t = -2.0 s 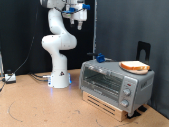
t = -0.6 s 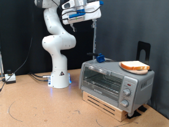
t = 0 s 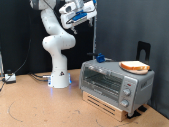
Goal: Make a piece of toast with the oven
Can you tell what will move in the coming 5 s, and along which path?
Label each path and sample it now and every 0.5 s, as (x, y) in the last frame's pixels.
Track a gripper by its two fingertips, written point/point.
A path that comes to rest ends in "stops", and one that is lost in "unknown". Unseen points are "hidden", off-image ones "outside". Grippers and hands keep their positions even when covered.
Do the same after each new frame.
glass oven door with handle: (101, 83) (101, 83) (101, 83) (101, 83) (101, 83) (101, 83) (100, 84) (99, 84) (98, 86) (95, 89) (93, 92)
gripper: (77, 33)/(90, 27) (78, 37)/(89, 30) (80, 42)/(92, 35) (82, 48)/(93, 41) (83, 61)/(95, 55) (84, 70)/(95, 64) (82, 72)/(93, 67) (79, 73)/(91, 68) (71, 76)/(84, 72) (63, 82)/(77, 79) (62, 90)/(76, 87)

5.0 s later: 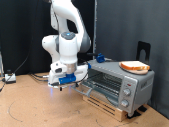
glass oven door with handle: (93, 92) (92, 95) (90, 98) (89, 101) (88, 104) (88, 106) stops
gripper: (62, 90)/(76, 87) (65, 94)/(80, 90) (60, 102)/(75, 100) (58, 112)/(73, 110) (57, 115)/(72, 114) (54, 110)/(70, 107) (59, 103)/(74, 96) (63, 88)/(74, 77) (68, 82)/(77, 70) (79, 70)/(81, 57) (85, 61)/(85, 50)

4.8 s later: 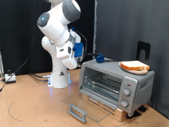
gripper: (80, 65)/(82, 53) (90, 51)/(86, 42) (93, 39)/(86, 33) (95, 31)/(88, 26) (98, 31)/(90, 28) (99, 41)/(92, 38) (100, 46)/(94, 43) (100, 53)/(95, 49) (100, 55)/(94, 51) (101, 58)/(96, 54) (104, 60)/(98, 56)

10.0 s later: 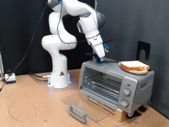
spatula with blue grip block: (101, 59) (101, 59) (101, 59) (101, 59) (101, 59) (100, 58) (100, 57) (100, 53) (97, 52) (90, 54) (87, 56)
gripper: (102, 60)/(100, 58) (102, 60)/(100, 58) (102, 61)/(99, 58) (101, 61)/(98, 57) (100, 61)/(97, 57) (100, 61)/(97, 58) (99, 60)/(97, 57) (98, 54)/(97, 51) (97, 53)/(96, 52) (88, 56)/(88, 54) (84, 59)/(84, 56)

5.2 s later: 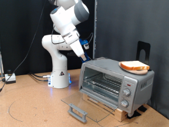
spatula with blue grip block: (87, 57) (90, 65) (100, 67) (105, 63) (110, 63) (116, 65) (119, 64) (116, 62) (111, 61) (100, 59) (89, 57)
slice of bread: (135, 65) (135, 65) (135, 65) (135, 64) (135, 64) (135, 65) (136, 62) (133, 59) (128, 58) (118, 57) (108, 55)
gripper: (85, 59)/(84, 57) (88, 67)/(87, 64) (98, 69)/(97, 66) (104, 65)/(102, 63) (108, 65)/(106, 63) (114, 67)/(112, 65) (118, 66)/(116, 65) (116, 64)/(114, 62) (111, 63)/(109, 61) (98, 62)/(97, 61) (84, 60)/(84, 58)

